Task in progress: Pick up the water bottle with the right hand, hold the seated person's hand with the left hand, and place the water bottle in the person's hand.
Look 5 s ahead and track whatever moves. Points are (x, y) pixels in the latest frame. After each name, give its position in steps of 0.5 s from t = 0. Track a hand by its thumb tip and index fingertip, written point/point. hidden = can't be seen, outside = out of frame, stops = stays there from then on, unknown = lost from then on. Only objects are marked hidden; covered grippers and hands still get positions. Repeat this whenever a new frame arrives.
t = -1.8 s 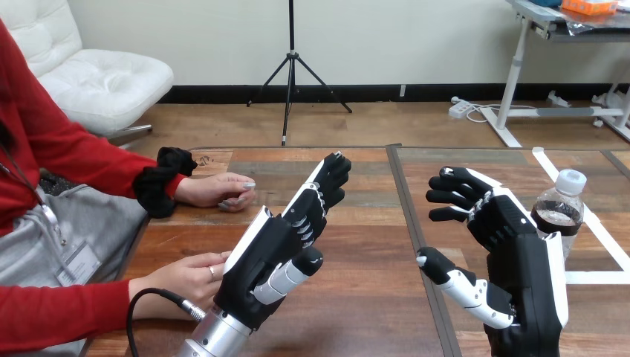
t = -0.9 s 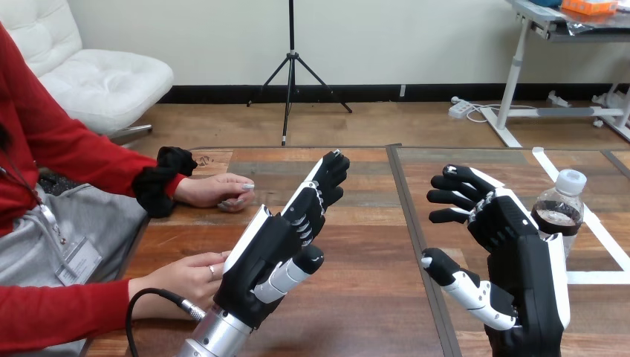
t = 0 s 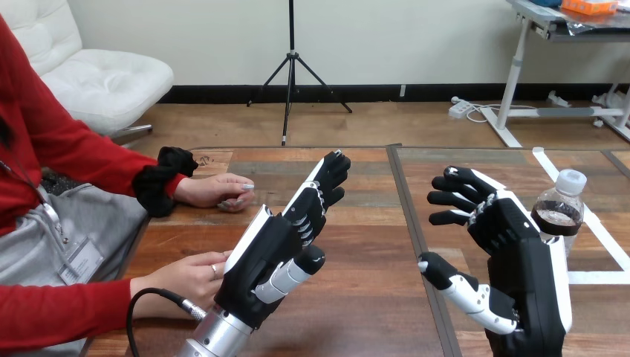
right robot hand: (422, 260)/(446, 172) (425, 262)/(451, 172) (429, 263)/(456, 171) (435, 267)/(467, 172) (464, 269)/(506, 170) (513, 266)/(570, 166) (545, 263)/(609, 166) (563, 259)/(629, 170) (567, 256)/(629, 184) (572, 252)/(629, 197) (569, 246)/(629, 204)

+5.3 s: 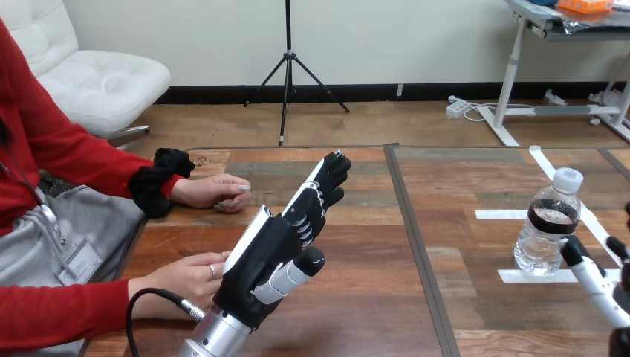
left robot hand: (317, 255)/(339, 154) (314, 254)/(336, 152) (312, 253)/(333, 151) (312, 254)/(332, 151) (311, 254)/(334, 151) (307, 254)/(330, 148) (302, 254)/(324, 147) (301, 257)/(324, 146) (297, 259)/(318, 145) (293, 263)/(315, 148) (286, 262)/(313, 143)
right robot hand: (564, 242)/(628, 206) (552, 240)/(621, 207) (540, 238)/(614, 207) (534, 234)/(606, 207) (529, 230)/(598, 206) (523, 229)/(593, 204) (519, 218)/(588, 198) (517, 208)/(586, 188) (515, 204)/(585, 185) (513, 203)/(584, 182) (515, 205)/(578, 184)

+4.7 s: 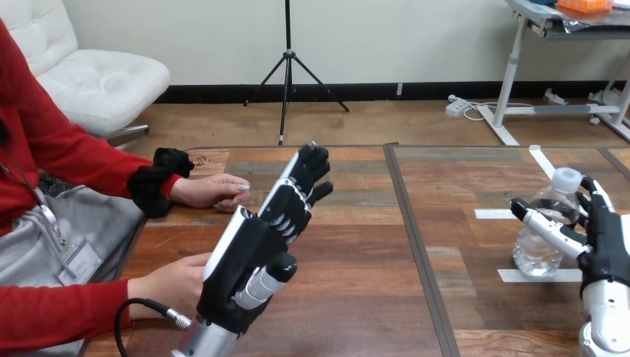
clear water bottle with white cap: (547, 224) (541, 228) (538, 231) (540, 233) (538, 234) (531, 232) (521, 225) (509, 220) (495, 222) (475, 224) (457, 222)
left robot hand: (289, 261)/(313, 145) (284, 263)/(313, 142) (277, 263)/(312, 138) (267, 262)/(309, 135) (263, 262)/(308, 135) (267, 262)/(309, 136) (278, 259)/(313, 134) (295, 257)/(311, 130) (309, 256)/(306, 130) (314, 263)/(294, 135) (300, 271)/(278, 143)
right robot hand: (514, 203)/(583, 180) (515, 206)/(575, 187) (517, 208)/(572, 194) (522, 207)/(577, 201) (521, 207)/(576, 203) (513, 206)/(569, 200) (504, 201)/(561, 191) (487, 200)/(546, 180) (472, 205)/(532, 180) (451, 208)/(510, 178) (430, 207)/(489, 172)
human hand (person's left, with black scrunchie) on the right: (249, 187)/(247, 197) (249, 187)/(247, 197) (249, 187)/(247, 197) (249, 187)/(247, 197) (249, 187)/(247, 197) (248, 189)/(246, 198) (232, 202)/(230, 213) (111, 272)/(144, 271) (124, 267)/(147, 267) (168, 240)/(184, 237) (169, 236)/(187, 232)

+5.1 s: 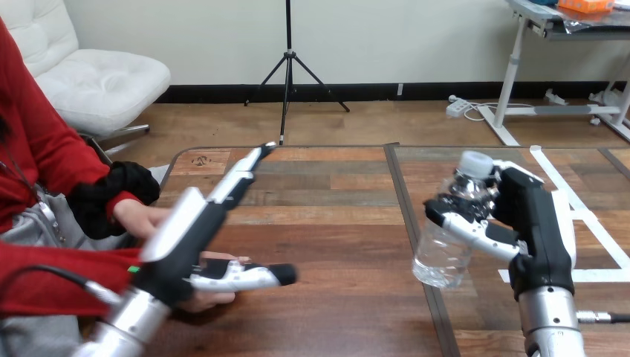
clear water bottle with white cap: (454, 221) (449, 204) (442, 191) (438, 184) (437, 187) (436, 187) (435, 187) (435, 185) (434, 178) (432, 170) (431, 161)
left robot hand: (294, 273)/(274, 145) (252, 264)/(238, 144) (231, 252)/(228, 137) (213, 251)/(220, 141) (199, 267)/(213, 161) (185, 282)/(203, 181) (174, 293)/(195, 199) (168, 302)/(188, 211) (160, 317)/(180, 227) (156, 324)/(176, 236) (152, 313)/(174, 228)
right robot hand: (426, 206)/(484, 171) (417, 192)/(474, 148) (409, 182)/(467, 130) (404, 177)/(462, 120) (401, 179)/(460, 122) (400, 180)/(458, 124) (399, 180)/(458, 124) (398, 178)/(457, 122) (397, 172)/(456, 114) (395, 165)/(456, 104) (392, 155)/(456, 93)
human hand (person's right, with ring) on the left: (248, 259)/(241, 272) (246, 255)/(243, 270) (247, 256)/(243, 270) (247, 256)/(243, 270) (246, 256)/(243, 269) (247, 256)/(244, 270) (250, 259)/(245, 273) (254, 263)/(248, 276) (258, 265)/(251, 278) stops
human hand (person's left, with black scrunchie) on the right: (163, 238)/(183, 234) (217, 215)/(224, 222) (236, 198)/(242, 203) (248, 187)/(251, 193) (250, 184)/(249, 194) stops

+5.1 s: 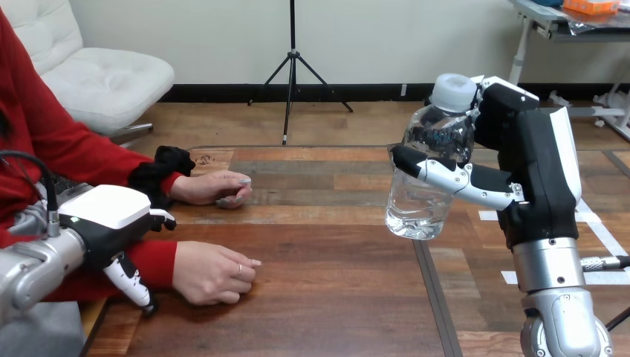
clear water bottle with white cap: (431, 159) (430, 158) (429, 158) (426, 159) (424, 159) (419, 153) (405, 144) (394, 143) (377, 155) (356, 164) (342, 175)
left robot hand: (152, 311)/(173, 226) (152, 306)/(173, 226) (152, 301)/(172, 227) (152, 300)/(171, 227) (154, 299)/(173, 227) (166, 296)/(180, 225) (189, 289)/(195, 221) (208, 278)/(203, 217) (220, 274)/(211, 216) (228, 271)/(220, 216) (238, 268)/(231, 214)
right robot hand: (392, 153)/(456, 91) (391, 152)/(455, 89) (390, 152)/(453, 88) (388, 152)/(450, 89) (385, 153)/(447, 90) (379, 150)/(439, 83) (364, 144)/(422, 74) (353, 144)/(408, 75) (337, 154)/(390, 88) (318, 165)/(368, 99) (304, 178)/(352, 110)
human hand (person's right, with ring) on the left: (261, 263)/(254, 276) (262, 261)/(255, 273) (263, 258)/(256, 270) (266, 254)/(259, 267) (267, 253)/(260, 266) (269, 250)/(264, 263) (274, 236)/(271, 250) (283, 224)/(280, 238) (288, 222)/(286, 236) stops

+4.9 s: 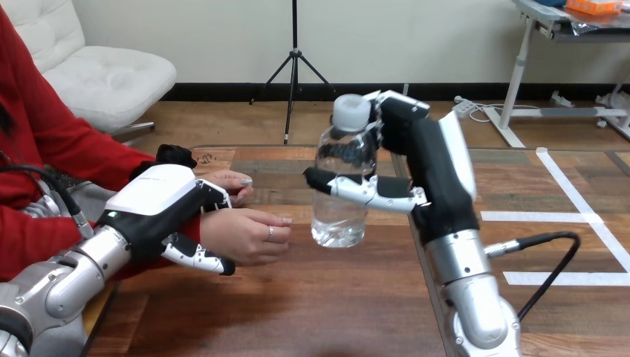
clear water bottle with white cap: (345, 173) (333, 185) (320, 191) (312, 190) (306, 194) (301, 198) (306, 197) (321, 191) (330, 186) stops
left robot hand: (234, 268)/(226, 214) (254, 265)/(252, 213) (276, 257)/(273, 210) (286, 254)/(281, 208) (285, 267)/(277, 217) (272, 275)/(270, 226) (252, 268)/(254, 212) (229, 270)/(230, 193) (212, 285)/(210, 189) (199, 308)/(200, 205) (187, 316)/(192, 215)
right robot hand: (306, 176)/(354, 107) (296, 187)/(342, 121) (283, 192)/(331, 126) (275, 192)/(324, 123) (269, 198)/(316, 126) (264, 202)/(310, 132) (271, 201)/(315, 130) (286, 194)/(330, 123) (294, 189)/(339, 118) (296, 188)/(342, 116) (298, 189)/(345, 116)
human hand (person's right, with ring) on the left: (291, 221)/(289, 234) (293, 224)/(292, 234) (272, 241)/(272, 251) (244, 246)/(245, 257) (234, 242)/(236, 253) (234, 239)/(237, 250) stops

